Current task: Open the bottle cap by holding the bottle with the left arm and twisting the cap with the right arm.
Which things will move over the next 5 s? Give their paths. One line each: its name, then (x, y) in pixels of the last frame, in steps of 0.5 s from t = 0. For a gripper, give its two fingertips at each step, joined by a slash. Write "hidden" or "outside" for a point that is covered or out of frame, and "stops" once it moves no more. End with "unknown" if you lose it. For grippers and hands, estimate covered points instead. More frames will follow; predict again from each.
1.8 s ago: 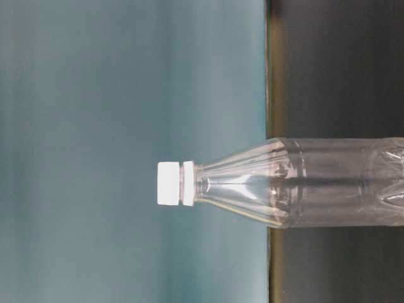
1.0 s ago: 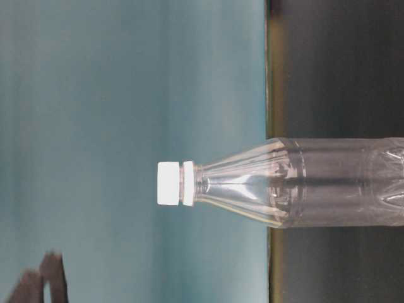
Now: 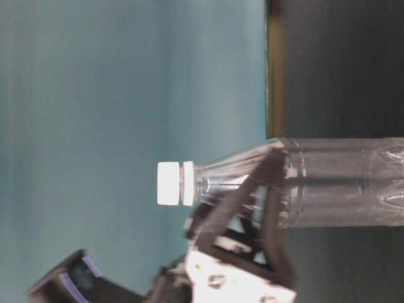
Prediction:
clear plastic bottle: (300, 182) (300, 185) (300, 186) (300, 187) (300, 187) (300, 187) (300, 187) (300, 186) (300, 186) (300, 189) (300, 191)
right gripper: (278, 150)/(263, 158) (342, 155)/(313, 167) (393, 158)/(354, 174) (393, 159)/(354, 174) (394, 159)/(354, 174) (395, 159)/(355, 175) (396, 159)/(355, 174) (397, 158)/(356, 174) (401, 159)/(358, 174) (401, 162)/(358, 176) (401, 163)/(358, 177)
left gripper: outside outside outside outside outside (97, 153)/(127, 114) (148, 208)/(165, 159) (172, 211)/(179, 171) (172, 209)/(176, 175) (174, 209)/(187, 166) (178, 198)/(186, 167)

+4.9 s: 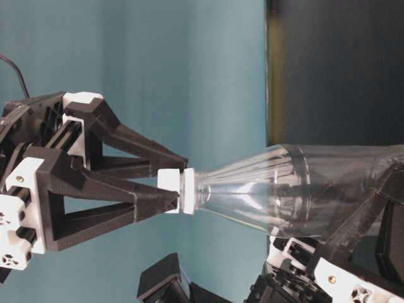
left gripper: (178, 200)/(187, 165) (178, 192)/(181, 176) (177, 184)/(175, 187) (179, 176)/(172, 196) (185, 172)/(173, 199) (180, 179)/(172, 193) (164, 195)/(166, 179) (149, 210)/(160, 165) (150, 219)/(164, 157) (175, 216)/(184, 161) (176, 208)/(183, 170)

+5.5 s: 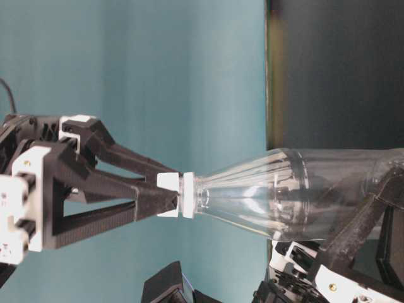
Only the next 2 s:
left gripper: (177, 200)/(182, 179) (180, 187)/(174, 197) (181, 183)/(173, 203) (182, 182)/(173, 203) (186, 179)/(173, 205)

